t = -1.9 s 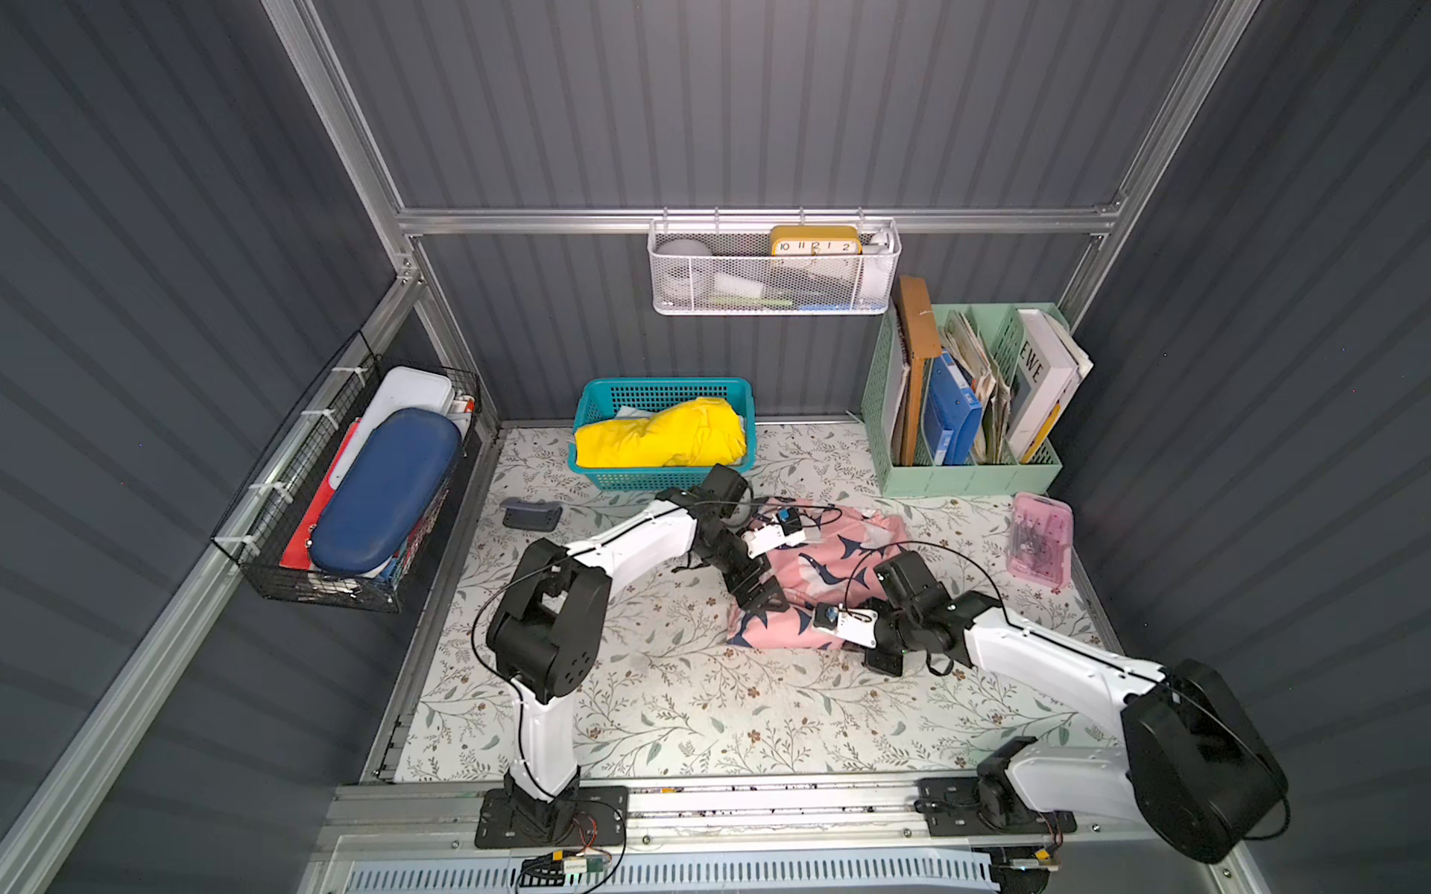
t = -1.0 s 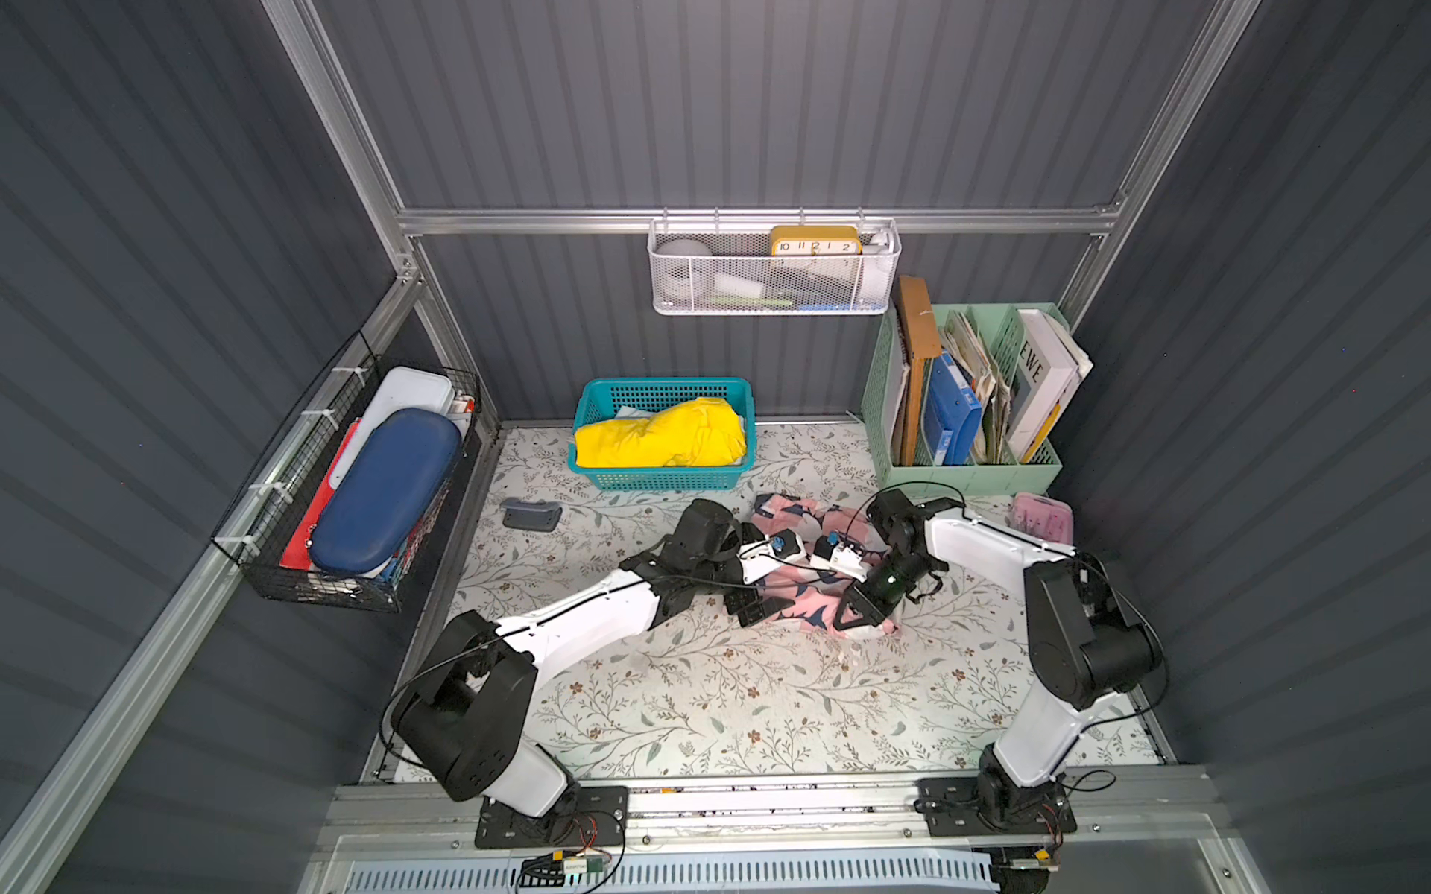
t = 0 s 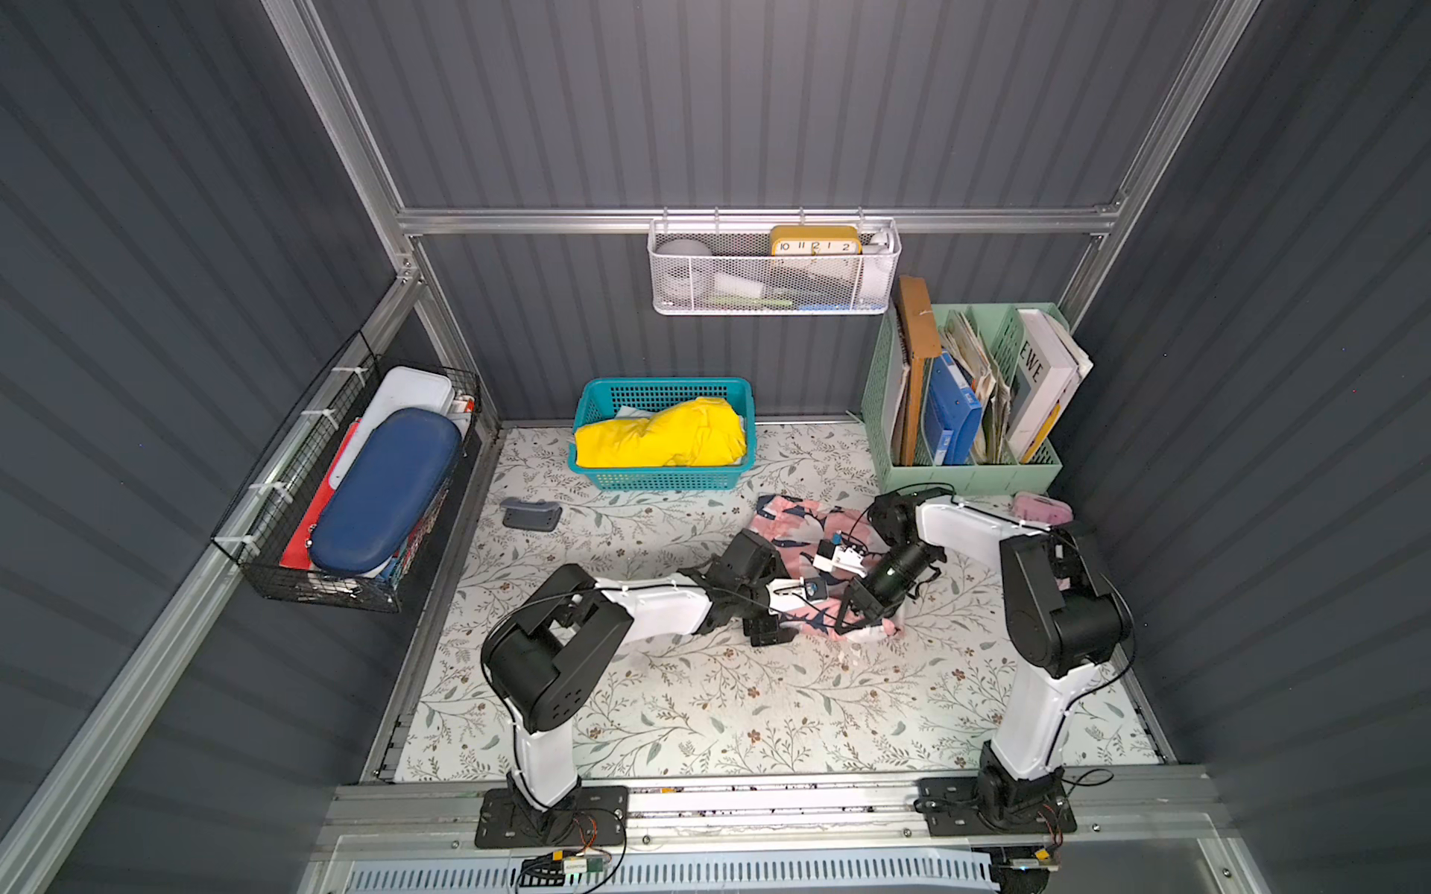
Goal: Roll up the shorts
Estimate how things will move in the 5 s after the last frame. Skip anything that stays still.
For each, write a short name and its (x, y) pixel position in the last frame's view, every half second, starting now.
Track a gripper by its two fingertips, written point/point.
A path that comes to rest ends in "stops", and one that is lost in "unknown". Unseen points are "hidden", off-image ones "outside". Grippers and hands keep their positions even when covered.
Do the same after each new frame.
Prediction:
robot's left gripper: (790, 582)/(796, 633) (793, 601)/(796, 616) (791, 609)/(793, 621) (790, 618)/(792, 629) (792, 622)/(795, 633) (792, 626)/(796, 635) (791, 626)/(796, 634) (786, 624)/(797, 645) (753, 579)/(773, 620) (740, 520)/(767, 568) (744, 533)/(764, 588)
robot's right gripper: (835, 627)/(836, 627) (834, 618)/(835, 618) (840, 605)/(848, 599) (867, 577)/(879, 565) (852, 615)/(864, 583) (845, 643)/(850, 601) (843, 643)/(844, 603) (839, 622)/(839, 620) (842, 632)/(843, 630) (829, 626)/(829, 624) (823, 621)/(824, 620)

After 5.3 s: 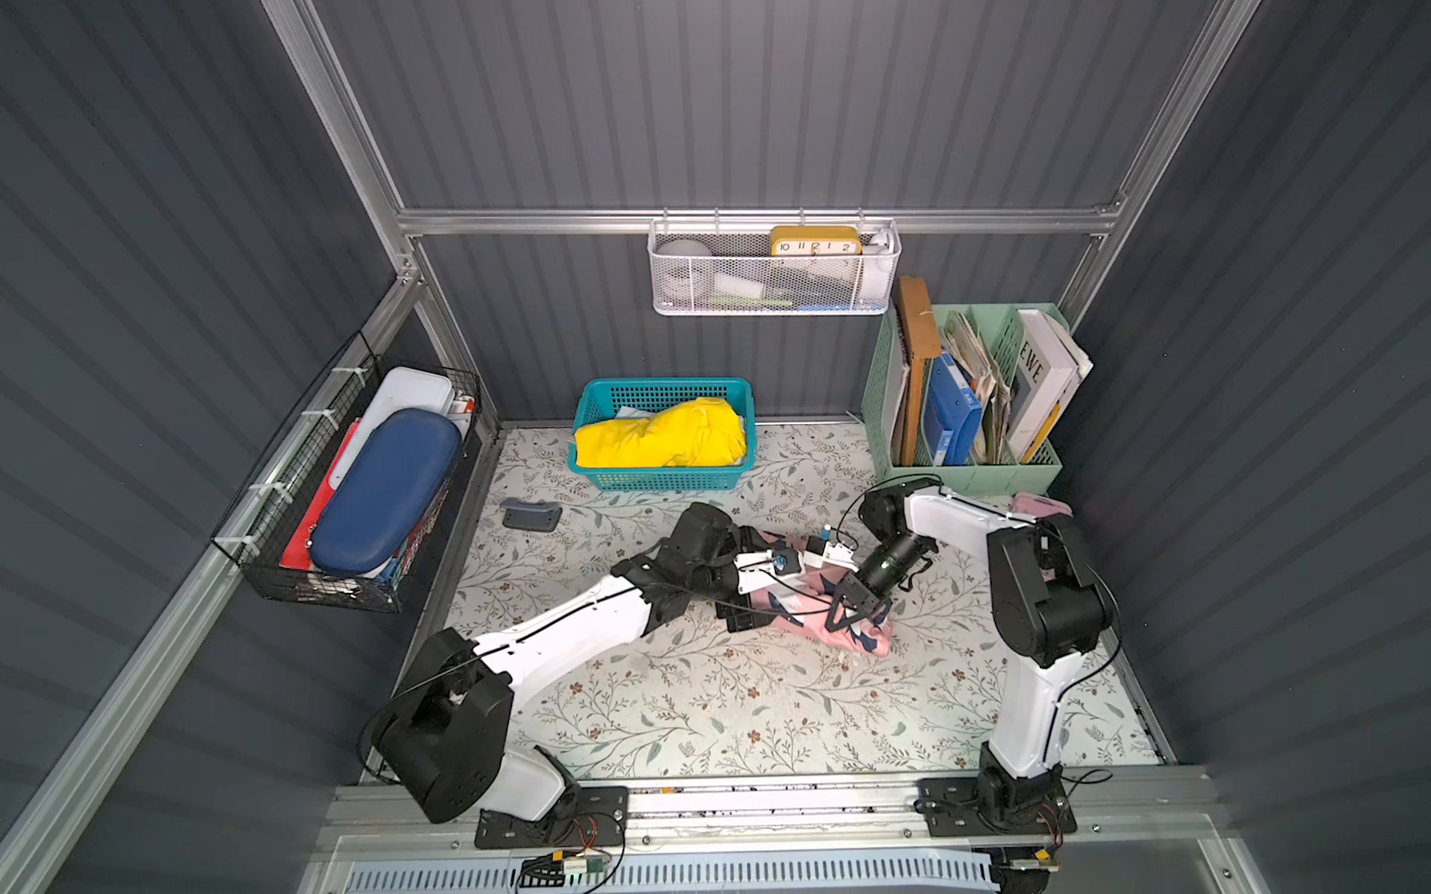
robot's left gripper: (769, 549)/(780, 610) (781, 576)/(785, 634) (788, 592)/(791, 622) (793, 608)/(793, 616) (784, 622)/(785, 630) (779, 630)/(780, 637) (782, 628)/(783, 634) (782, 630)/(785, 635) (782, 630)/(784, 635) (776, 625)/(786, 647) (746, 587)/(766, 625)
robot's right gripper: (826, 624)/(827, 624) (827, 625)/(828, 625) (831, 622)/(832, 622) (835, 619)/(837, 614) (843, 592)/(853, 575) (855, 582)/(889, 536) (851, 605)/(877, 550) (846, 662)/(850, 605) (845, 651)/(843, 613) (838, 626)/(838, 625) (837, 628)/(837, 626)

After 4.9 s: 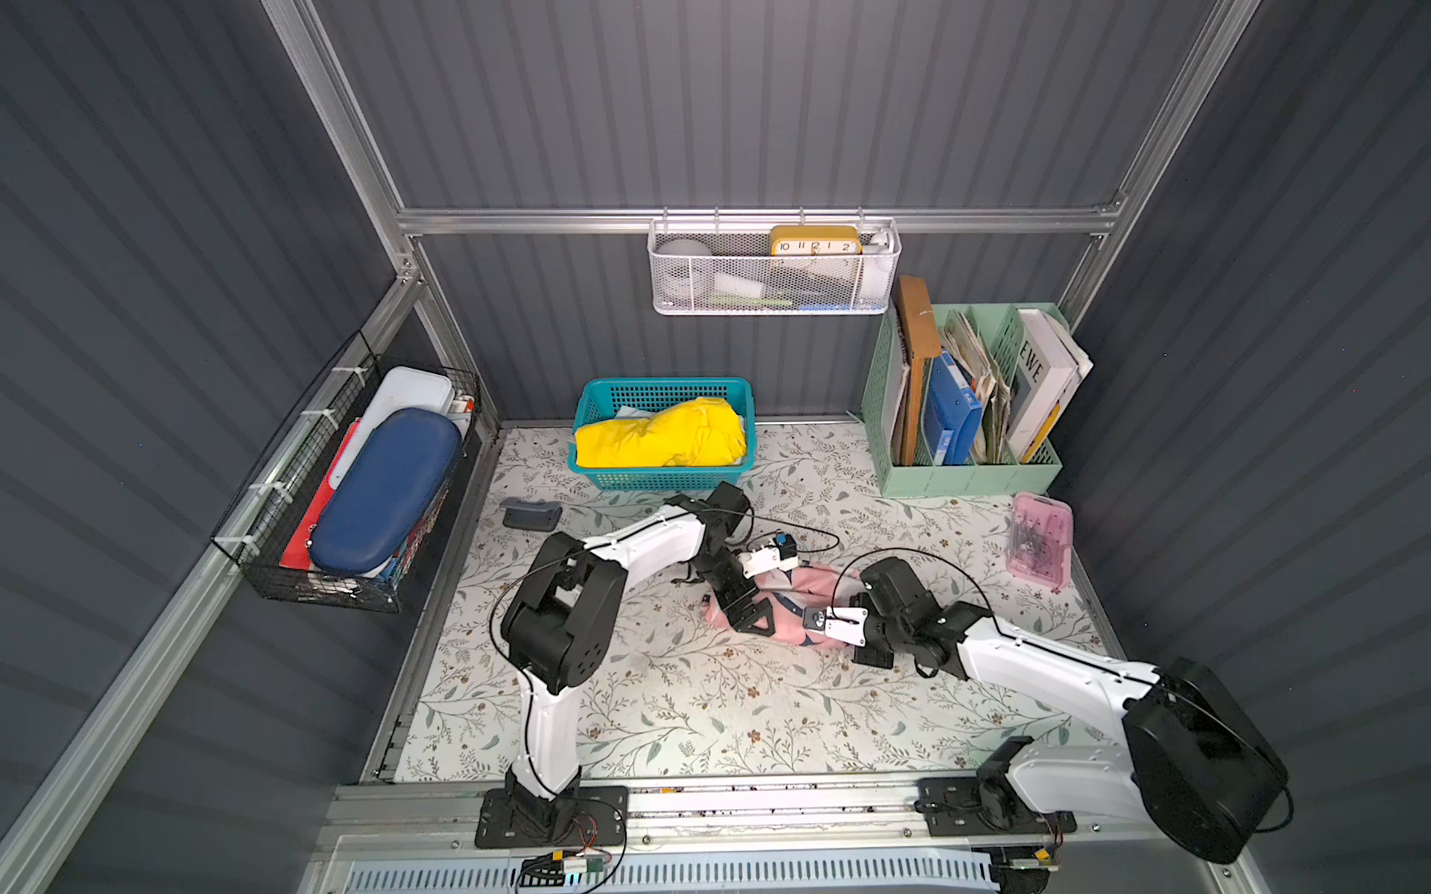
pink patterned shorts: (796, 610) (803, 610) (805, 615) (815, 624) (822, 630) (821, 630) (809, 627) (797, 627) (790, 628) (782, 629) (776, 629)
robot's left gripper: (752, 596)/(771, 633) (724, 548)/(750, 592) (723, 543)/(747, 592) (758, 565)/(769, 624) (775, 574)/(780, 632) (783, 596)/(785, 629) (781, 609)/(782, 631) (768, 616)/(771, 635) (763, 613)/(770, 630) (756, 612)/(765, 630) (740, 604)/(760, 644)
robot's right gripper: (837, 625)/(837, 624) (834, 630)/(834, 629) (828, 630)/(828, 630) (831, 633)/(832, 632) (832, 635)/(833, 635) (832, 630)/(832, 630) (841, 611)/(844, 606) (854, 587)/(864, 568) (835, 636)/(842, 595) (827, 652)/(830, 619) (819, 641)/(820, 618)

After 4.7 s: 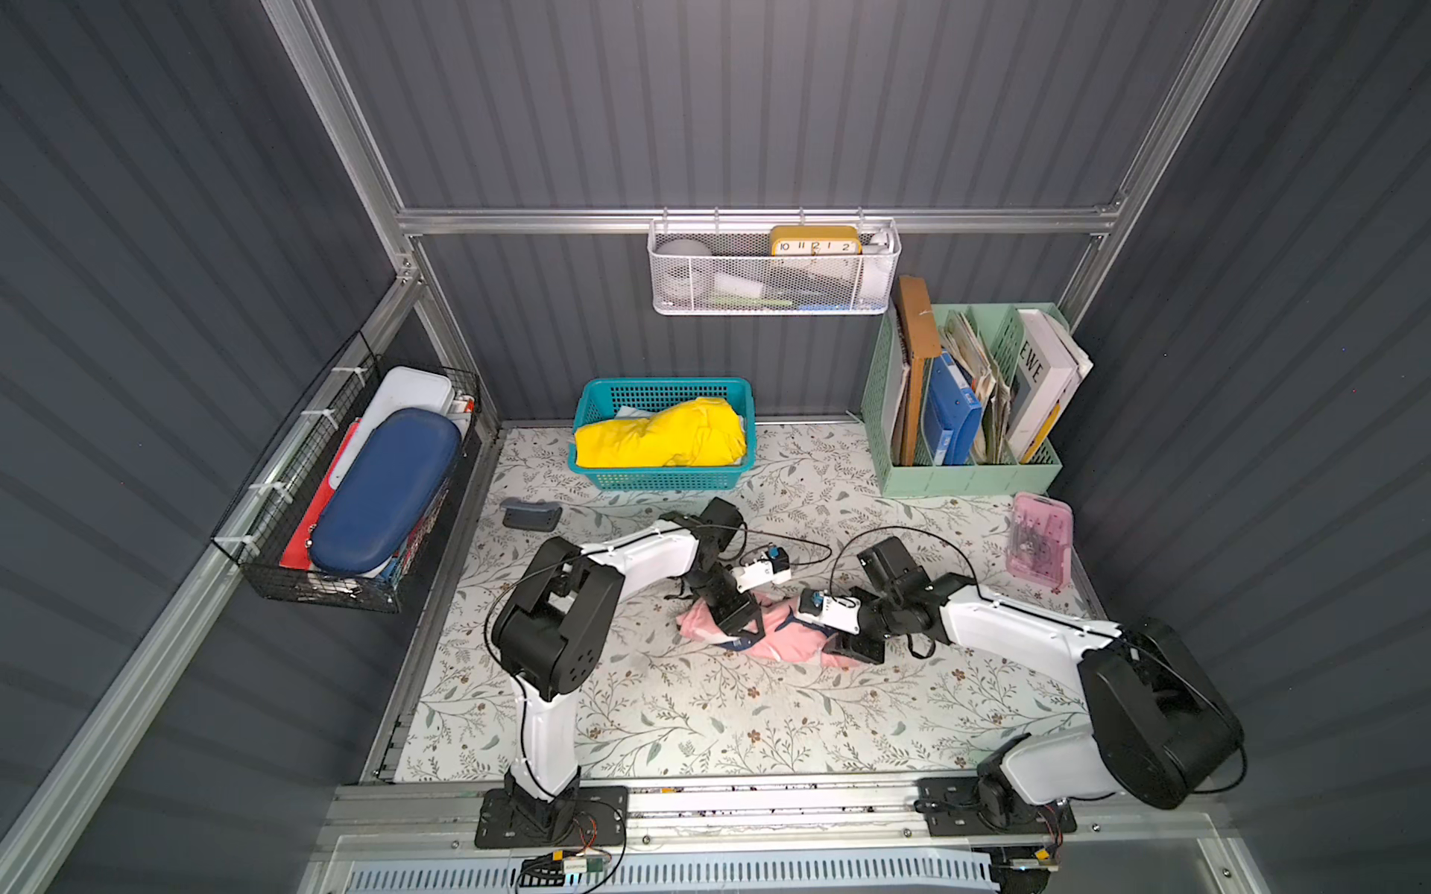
pink patterned shorts: (778, 630) (776, 628) (776, 628) (778, 630) (780, 630) (781, 632) (782, 634) (776, 550) (768, 445) (718, 393) (692, 407)
robot's left gripper: (751, 620)/(760, 637) (747, 575)/(762, 626) (767, 579)/(773, 637) (778, 584)/(781, 641) (758, 575)/(766, 632) (756, 586)/(762, 643) (766, 613)/(768, 643) (766, 614)/(767, 622) (746, 444)/(749, 453) (662, 358)/(666, 367) (663, 405)/(666, 413)
robot's right gripper: (823, 645)/(824, 622) (820, 638)/(820, 614) (823, 639)/(822, 615) (830, 641)/(829, 618) (829, 641)/(829, 617) (829, 641)/(827, 617) (830, 640)/(829, 616) (834, 615)/(838, 583) (845, 575)/(856, 542) (823, 559)/(831, 529) (796, 532)/(803, 503)

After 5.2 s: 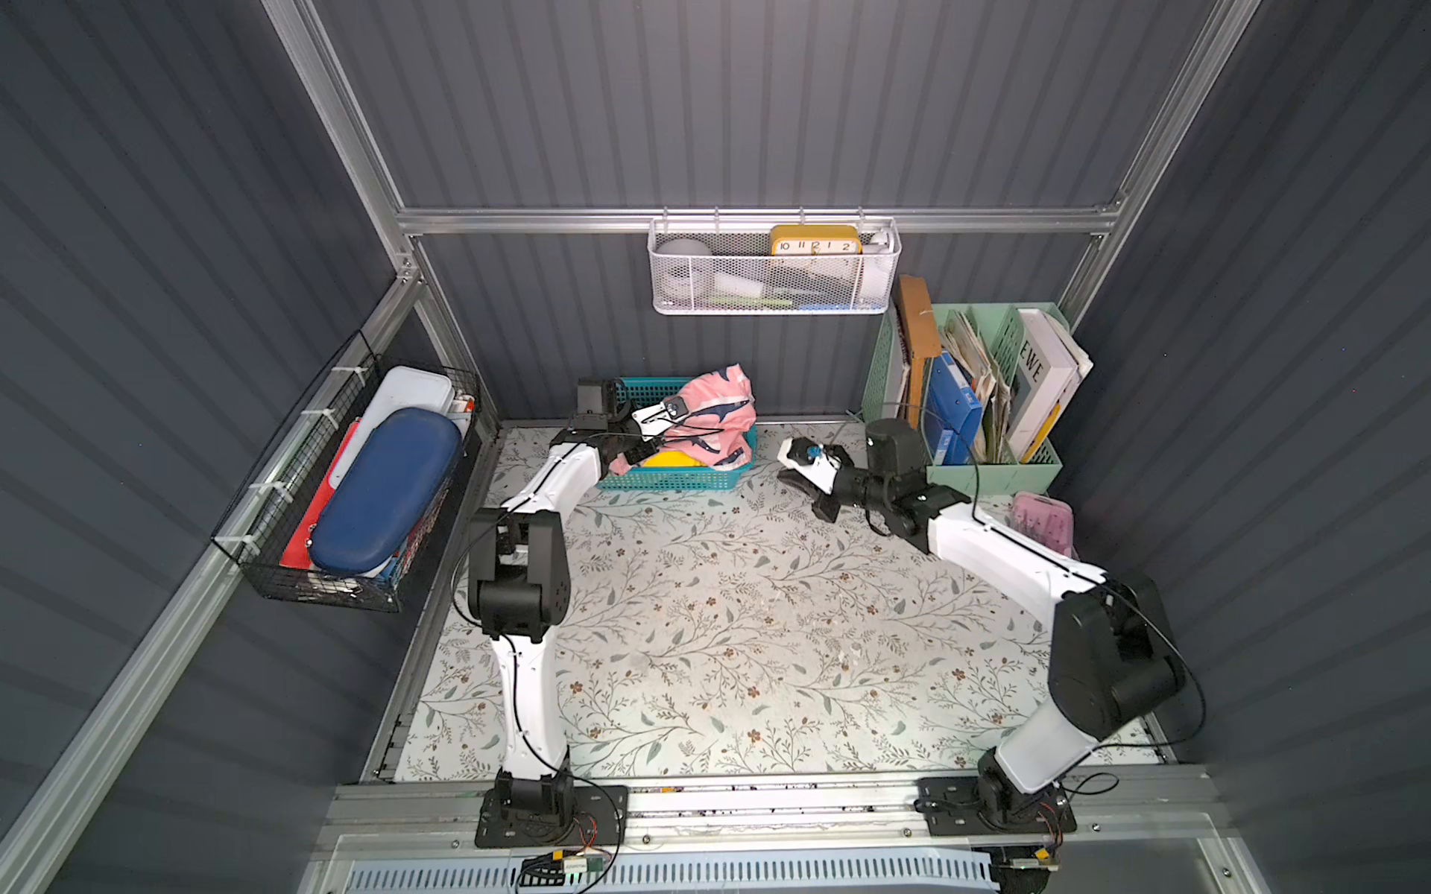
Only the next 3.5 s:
robot's left gripper: (663, 423)/(666, 430) (660, 421)/(673, 449) (664, 413)/(682, 455) (668, 381)/(688, 424) (641, 323)/(679, 373) (614, 503)/(662, 522) (592, 514)/(643, 525) (580, 542)/(630, 549)
robot's right gripper: (780, 476)/(780, 476) (725, 406)/(725, 406) (701, 426)/(701, 426) (705, 431)/(705, 431) (710, 433)/(727, 421) (826, 451)/(873, 437) (907, 514)/(960, 514) (920, 525)/(973, 529)

